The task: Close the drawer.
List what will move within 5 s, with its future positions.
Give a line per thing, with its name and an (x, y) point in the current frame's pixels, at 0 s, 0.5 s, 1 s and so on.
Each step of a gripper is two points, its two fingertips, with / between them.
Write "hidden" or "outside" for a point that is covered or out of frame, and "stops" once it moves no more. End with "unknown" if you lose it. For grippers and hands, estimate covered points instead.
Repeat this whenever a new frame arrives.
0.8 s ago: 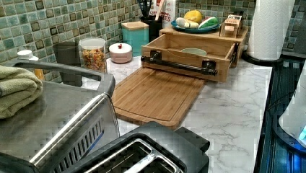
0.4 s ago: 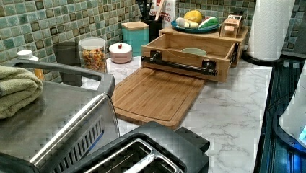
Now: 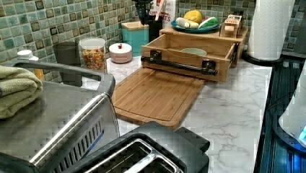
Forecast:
wooden drawer with black handle: (188, 57) (188, 57) (188, 57) (188, 57) (188, 57) (188, 57) (188, 57) (188, 57) (192, 54) (195, 51) (198, 48)
black robot gripper: (142, 25)/(145, 25) (140, 37)/(143, 37) (138, 48)/(141, 49) (143, 61)/(146, 62) (148, 72)/(151, 73) (152, 80)/(155, 81) (160, 86)/(163, 86) (170, 81)/(174, 81) (178, 75)/(181, 76) (182, 69)/(185, 69) (185, 62)/(188, 63)

